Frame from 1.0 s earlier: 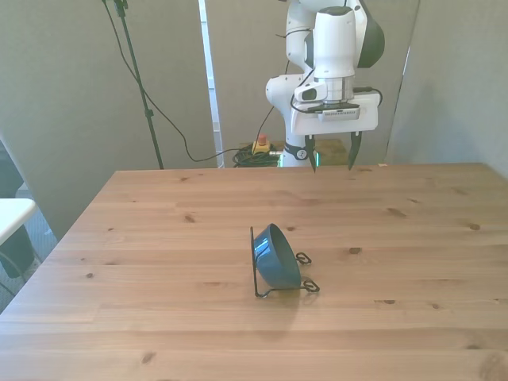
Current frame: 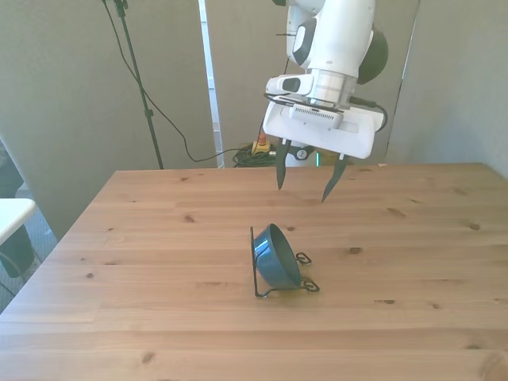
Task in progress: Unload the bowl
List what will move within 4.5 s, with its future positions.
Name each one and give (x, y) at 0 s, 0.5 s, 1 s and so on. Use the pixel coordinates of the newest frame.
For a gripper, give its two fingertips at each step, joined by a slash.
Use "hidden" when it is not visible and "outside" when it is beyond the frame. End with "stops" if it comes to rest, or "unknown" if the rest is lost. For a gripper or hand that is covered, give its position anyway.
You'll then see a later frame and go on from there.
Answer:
blue bowl: (277, 257) (277, 257) (277, 257) (277, 257) (277, 257) (278, 250) (280, 244) (326, 203) (371, 204) (362, 217)
gripper: (281, 186)/(320, 199) (262, 214)/(300, 231) (249, 222)/(284, 242) (239, 221)/(272, 242) (241, 223)/(270, 241) (248, 228)/(264, 237) (258, 232)/(259, 232) (297, 195)/(297, 195) (345, 205)/(345, 205) (337, 221)/(337, 221)

